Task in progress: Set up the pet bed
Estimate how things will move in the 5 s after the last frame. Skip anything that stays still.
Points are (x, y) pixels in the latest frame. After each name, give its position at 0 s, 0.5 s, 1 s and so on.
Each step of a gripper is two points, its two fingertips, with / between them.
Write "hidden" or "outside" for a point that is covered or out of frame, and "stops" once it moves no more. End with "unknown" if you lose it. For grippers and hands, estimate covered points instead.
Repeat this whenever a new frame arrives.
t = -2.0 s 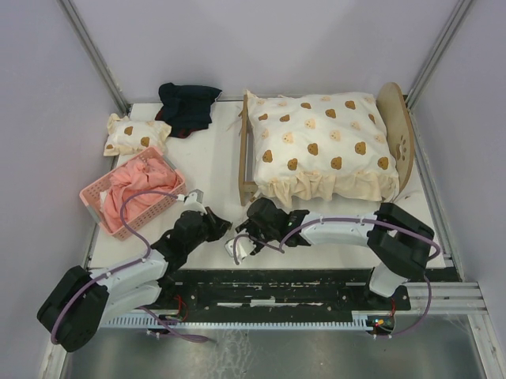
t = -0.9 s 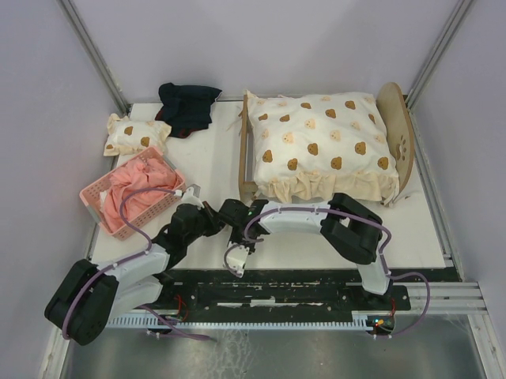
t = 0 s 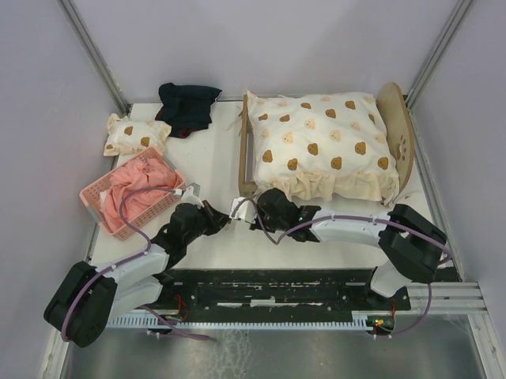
robot's left gripper: (229, 217)/(229, 217) (229, 220)/(229, 220) (228, 223)/(228, 223) (228, 225)/(228, 225) (227, 224)/(227, 224) (232, 210)/(235, 210) (245, 204)/(249, 205) (251, 195)/(256, 197) (256, 194)/(256, 194) (253, 196)/(255, 197) (251, 194)/(255, 196)
robot's right gripper: (258, 217)/(258, 217) (268, 202)/(268, 202) (271, 200)/(271, 200) (267, 196)/(267, 196) (267, 197)/(267, 197) (269, 200)/(269, 200) stops

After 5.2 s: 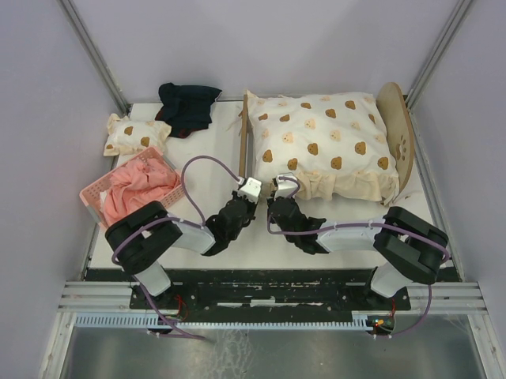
robot's left gripper: (253, 193)/(255, 194) (254, 194)/(254, 194) (254, 197)/(254, 197) (254, 199)/(254, 199) (228, 197)/(238, 195) (225, 199)/(234, 192) (228, 201)/(234, 192) (235, 198)/(238, 193) (235, 191)/(235, 191) (236, 186)/(236, 186) (237, 183)/(237, 183)
robot's right gripper: (269, 201)/(269, 201) (271, 199)/(271, 199) (261, 196)/(261, 196) (253, 196)/(253, 196) (248, 197)/(248, 197) (245, 200)/(245, 200) (244, 200)/(244, 200) (243, 200)/(243, 200) (244, 208)/(251, 199) (237, 214)/(248, 209) (235, 214)/(235, 214)

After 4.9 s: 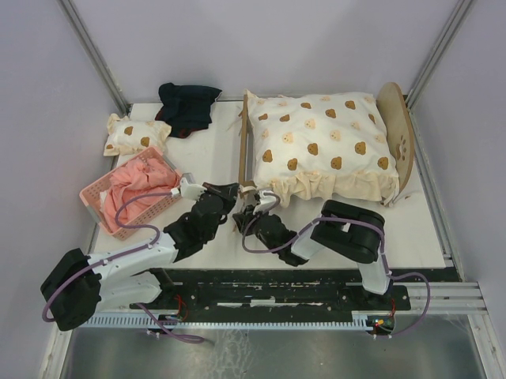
robot's left gripper: (236, 184)/(236, 184) (241, 162)/(241, 162) (236, 145)/(236, 145) (220, 139)/(220, 139) (206, 166)/(210, 164) (232, 188)/(242, 187) (253, 197)/(265, 199) (260, 191)/(260, 191) (255, 190)/(262, 191) (264, 192)/(264, 192) (261, 184)/(263, 184)
robot's right gripper: (234, 214)/(236, 214) (245, 216)/(245, 216) (255, 207)/(255, 207) (257, 208)/(257, 208) (262, 209)/(269, 207) (285, 206)/(300, 201) (310, 205)/(330, 200) (313, 207)/(333, 203) (308, 208)/(327, 204) (307, 208)/(325, 205) (305, 211)/(322, 207)

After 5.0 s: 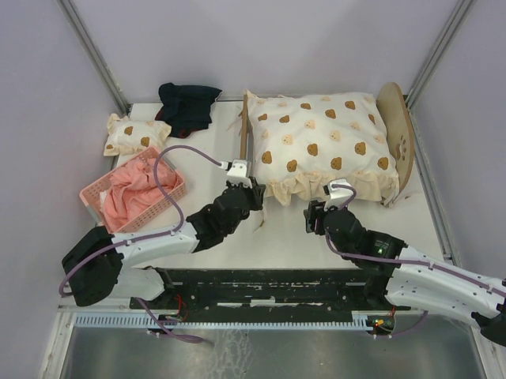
robot's left gripper: (260, 185)/(264, 185) (258, 195)/(270, 197) (263, 188)/(263, 188) (257, 197)/(258, 197) (251, 194)/(262, 196) (254, 202)/(264, 206) (262, 198)/(262, 198) (253, 208)/(254, 208) (246, 200)/(260, 205) (248, 196)/(248, 196) (230, 191)/(242, 193)
robot's right gripper: (305, 211)/(322, 207) (304, 211)/(321, 207) (302, 212)/(319, 208) (304, 211)/(320, 208) (293, 211)/(310, 204) (285, 206)/(301, 200) (288, 208)/(305, 202) (290, 207)/(307, 201) (301, 197)/(322, 192) (308, 192)/(329, 188) (314, 196)/(334, 192)

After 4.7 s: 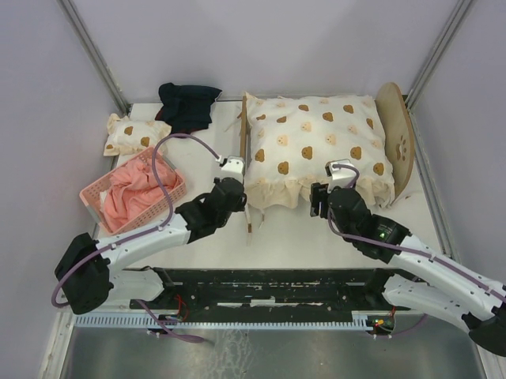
bear-print ruffled mattress: (317, 151) (317, 151) (314, 151) (301, 153) (286, 156) stops
wooden pet bed frame: (325, 147) (325, 147) (322, 148) (308, 151) (293, 153) stops
robot's left gripper: (238, 191)/(238, 191) (227, 179)/(243, 180) (237, 174)/(244, 175) (223, 168)/(224, 168) (200, 159)/(212, 163) (191, 153)/(206, 152) (234, 196)/(243, 199) (272, 219)/(281, 225) (292, 215)/(301, 221) (290, 215)/(299, 221) (306, 226)/(314, 235)
robot's right gripper: (311, 195)/(332, 191) (315, 198)/(335, 194) (315, 206)/(335, 201) (320, 216)/(339, 211) (332, 220)/(352, 217) (336, 214)/(355, 213) (330, 211)/(343, 210) (321, 201)/(333, 200) (335, 213)/(341, 214) (326, 217)/(336, 219) (329, 209)/(342, 210)

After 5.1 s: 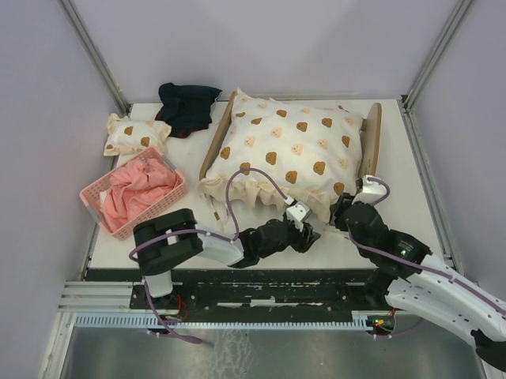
robot's left gripper: (311, 226)/(320, 235) (325, 227)/(325, 227) (326, 209)/(328, 212) (322, 224)/(331, 233) (322, 214)/(322, 214) (317, 186)/(317, 186) (309, 174)/(309, 174) (304, 168)/(304, 168) (303, 169)/(303, 169) (300, 171)/(300, 171) (299, 172)/(299, 172)
robot's right gripper: (331, 206)/(345, 207) (344, 210)/(360, 211) (345, 211)/(361, 211) (350, 209)/(365, 209) (348, 206)/(364, 206) (338, 211)/(353, 210) (335, 209)/(344, 208) (336, 202)/(336, 202) (347, 180)/(347, 180) (351, 170)/(351, 170) (356, 162)/(358, 161)

